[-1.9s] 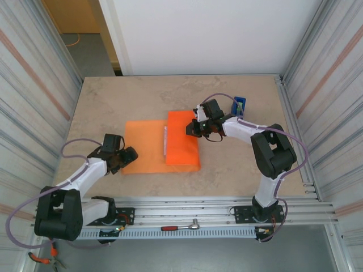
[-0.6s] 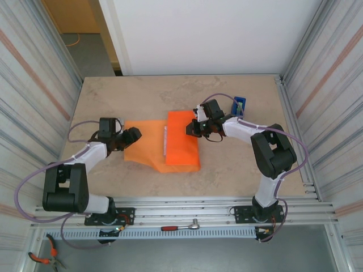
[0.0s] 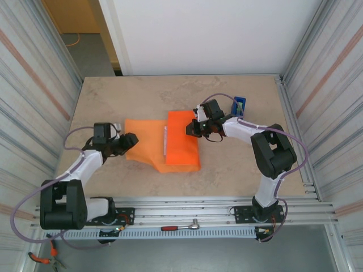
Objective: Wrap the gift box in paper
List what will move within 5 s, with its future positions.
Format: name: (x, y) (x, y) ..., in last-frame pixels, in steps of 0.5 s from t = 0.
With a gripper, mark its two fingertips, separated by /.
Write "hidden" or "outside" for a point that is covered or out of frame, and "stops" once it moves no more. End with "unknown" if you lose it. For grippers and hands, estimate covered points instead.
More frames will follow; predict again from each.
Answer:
orange wrapping paper: (166, 142) (166, 142) (168, 141) (177, 141) (181, 142) stops
robot's left gripper: (131, 144)/(137, 140) (130, 144)/(131, 143) (135, 141)/(135, 141) (164, 138)/(164, 138) (189, 147)/(189, 147) (190, 147)/(190, 147) (191, 147)/(191, 147) (189, 146)/(191, 146) (160, 123)/(168, 118) (161, 137)/(170, 133) (165, 141)/(176, 139)
robot's right gripper: (186, 133)/(186, 133) (185, 133)/(186, 133) (185, 133)/(185, 133) (185, 132)/(185, 133) (184, 133)/(184, 133) (187, 131)/(188, 131) (191, 123)/(203, 129) (187, 133)/(198, 137) (188, 133)/(195, 137) stops

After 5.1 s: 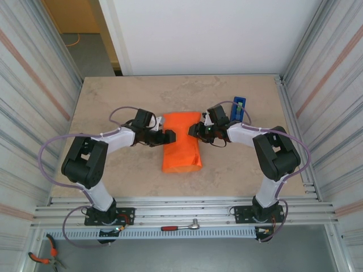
robot's right gripper: (189, 134)/(194, 136) (195, 127)/(204, 133) (240, 105)/(245, 113) (245, 111)/(247, 116) (239, 112)/(241, 116) (239, 113)/(240, 116) (239, 114)/(239, 115) (239, 113)/(239, 114) (240, 109)/(240, 109) (242, 109)/(243, 114) (239, 112)/(241, 117)

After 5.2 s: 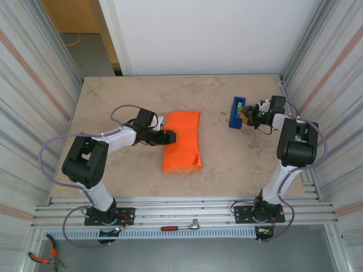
piece of clear tape: (238, 114) (238, 114) (239, 113) (239, 113) (239, 115) (239, 117) (240, 119) (238, 121) (238, 122) (235, 122) (223, 122)
robot's right gripper: (238, 112)/(240, 116) (239, 114)/(239, 115) (239, 113)/(239, 113) (239, 112)/(239, 112) (238, 119)/(238, 119) (239, 121)/(239, 121) (241, 121)/(241, 122) (239, 122)/(239, 123) (238, 124)/(238, 125) (235, 124)/(235, 124) (228, 125)/(228, 125)

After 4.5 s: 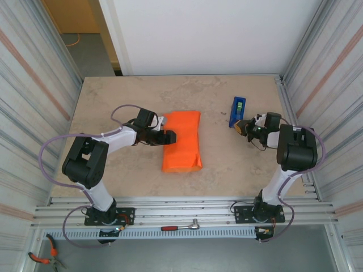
piece of clear tape: (235, 122) (223, 122) (208, 123) (195, 126) (194, 132) stops
robot's right gripper: (234, 124)/(234, 124) (228, 124)/(228, 125) (204, 124)/(204, 124) (194, 127)/(194, 128) (194, 134)/(194, 134) (194, 135)/(194, 135) (195, 133)/(198, 134) (195, 130)/(199, 131) (189, 129)/(191, 130) (192, 136)/(193, 136) (192, 136)/(192, 136)

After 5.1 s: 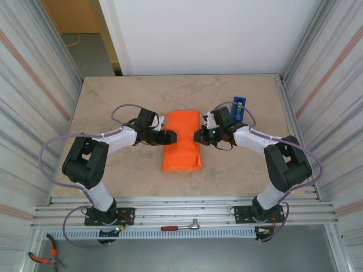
robot's left gripper: (165, 141)/(176, 140) (164, 138)/(175, 137) (158, 128)/(169, 126) (156, 125)/(167, 123) (152, 132)/(165, 129) (154, 127)/(168, 123) (167, 120)/(178, 116) (162, 114)/(175, 109) (150, 107)/(165, 103) (130, 117)/(146, 112) (144, 139)/(157, 135)
robot's right gripper: (193, 139)/(193, 139) (196, 138)/(197, 138) (196, 130)/(196, 130) (188, 127)/(188, 128) (192, 120)/(200, 124) (200, 115)/(213, 124) (190, 113)/(201, 124) (194, 112)/(206, 123) (201, 115)/(219, 119) (200, 125)/(217, 130) (196, 143)/(213, 149)

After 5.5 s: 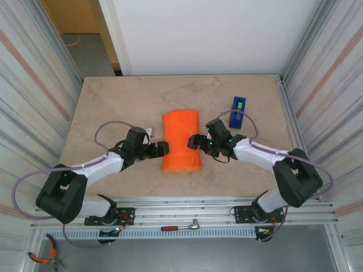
robot's left gripper: (157, 150)/(168, 148) (162, 149)/(172, 148) (156, 149)/(169, 148) (156, 154)/(170, 156) (158, 160)/(172, 162) (159, 158)/(173, 160) (161, 156)/(174, 158) (164, 157)/(170, 158) (164, 157)/(170, 157) (164, 156)/(170, 157) (161, 153)/(171, 154)
robot's right gripper: (190, 144)/(204, 149) (187, 141)/(201, 146) (189, 150)/(206, 153) (188, 156)/(206, 158) (189, 157)/(207, 159) (192, 156)/(206, 158) (197, 157)/(204, 158) (196, 157)/(203, 158) (191, 158)/(202, 159) (195, 157)/(198, 158) (197, 157)/(197, 157)

